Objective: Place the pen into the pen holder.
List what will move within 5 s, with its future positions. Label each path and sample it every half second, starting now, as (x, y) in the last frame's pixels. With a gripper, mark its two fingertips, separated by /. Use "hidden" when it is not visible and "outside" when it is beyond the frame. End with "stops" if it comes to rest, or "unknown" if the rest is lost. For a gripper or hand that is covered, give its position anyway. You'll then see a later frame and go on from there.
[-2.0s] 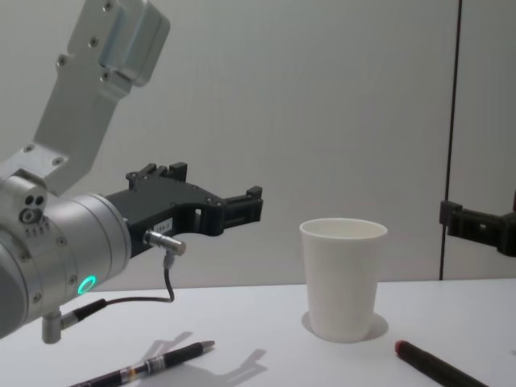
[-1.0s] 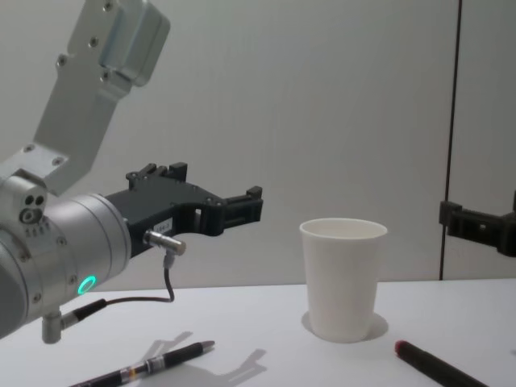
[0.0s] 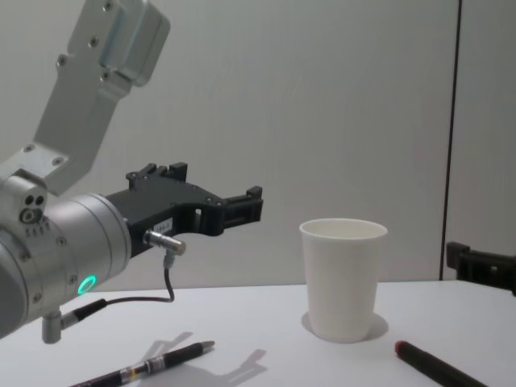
right gripper: (456, 255)/(514, 242) (456, 265)/(514, 252) (450, 294)/(514, 277) (448, 336)/(514, 312) (438, 366)/(513, 336) (429, 383)/(506, 351) (426, 385)/(503, 353) (423, 385)/(500, 357) (421, 385)/(498, 364) (423, 385)/(501, 372) (425, 385)/(496, 379)

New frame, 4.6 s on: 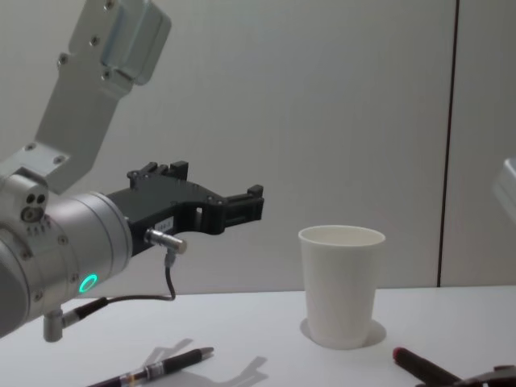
black marker with red ends: (452, 385) (455, 385) (457, 385) (458, 385) (460, 383) (468, 381) (472, 380) (473, 378) (476, 362) (472, 330) (473, 258)
black ballpoint pen with silver tip: (138, 377) (141, 378) (143, 378) (144, 375) (146, 372) (148, 372) (146, 372) (139, 370) (132, 369) (135, 369) (137, 370)
right gripper: (423, 385)/(502, 374) (426, 385)/(495, 381) (428, 385)/(491, 382) (437, 385)/(491, 377) (445, 385)/(491, 372) (456, 383)/(494, 370) (461, 382)/(491, 370) (464, 380)/(488, 369) (468, 364)/(491, 355) (464, 333)/(485, 322) (463, 259)/(486, 248)

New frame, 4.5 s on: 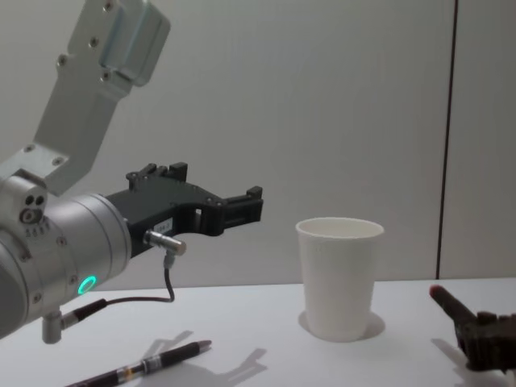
black marker with red ends: (472, 330) (473, 258) (474, 186) (456, 138) (422, 121) (395, 121) (374, 128) (358, 138) (345, 151) (332, 162) (321, 173)
right gripper: (464, 333)/(485, 322) (463, 259)/(486, 248) (462, 185)/(486, 175) (439, 130)/(463, 122) (405, 112)/(426, 104) (379, 113)/(399, 104) (360, 119)/(378, 109) (345, 128)/(363, 118) (332, 139)/(350, 129) (319, 149)/(337, 140) (308, 160)/(325, 151)

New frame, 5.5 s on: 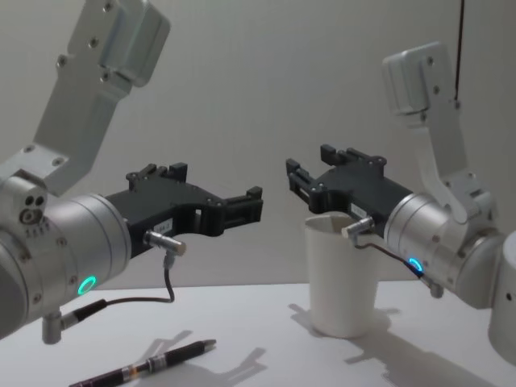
black marker with red ends: (347, 254) (358, 260) stops
left gripper: (179, 169)/(255, 193) (179, 169)/(255, 193) (179, 169)/(255, 193) (179, 169)/(255, 193) (179, 169)/(255, 193) (179, 169)/(255, 193) (179, 169)/(255, 193) (179, 169)/(255, 193) (180, 169)/(255, 193) (176, 174)/(250, 197) (164, 191)/(235, 216)
right gripper: (292, 166)/(327, 152) (280, 172)/(339, 149) (297, 156)/(361, 136) (315, 139)/(382, 123) (354, 132)/(427, 119) (379, 140)/(454, 128) (423, 184)/(497, 172) (446, 208)/(514, 196) (449, 212)/(514, 201) stops

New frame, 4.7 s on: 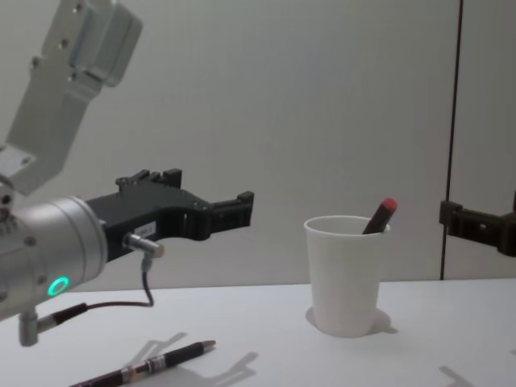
left gripper: (173, 177)/(247, 199) (158, 201)/(227, 228) (143, 225)/(207, 256) (132, 254)/(191, 289) (127, 291)/(183, 329) (121, 323)/(174, 363) (114, 337)/(166, 376) (112, 340)/(163, 379) (113, 344)/(164, 382) (115, 347)/(165, 384) (115, 348)/(166, 383)

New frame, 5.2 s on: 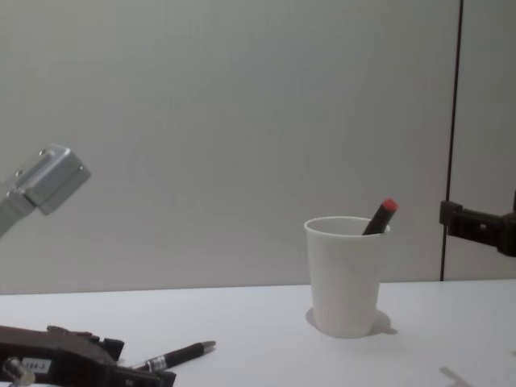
black ballpoint pen with silver tip: (139, 369) (139, 369) (139, 369) (145, 374) (147, 375) (142, 328) (137, 238) (171, 148) (248, 101) (304, 93) (327, 92)
left gripper: (115, 349)/(167, 382) (119, 353)/(170, 383) (130, 357)/(163, 378) (137, 362)/(152, 373) (139, 362)/(150, 371) (138, 317)/(149, 324) (133, 228)/(143, 233) (164, 138)/(174, 141) (241, 94)/(250, 97) (296, 86)/(305, 89) (320, 85)/(328, 88)

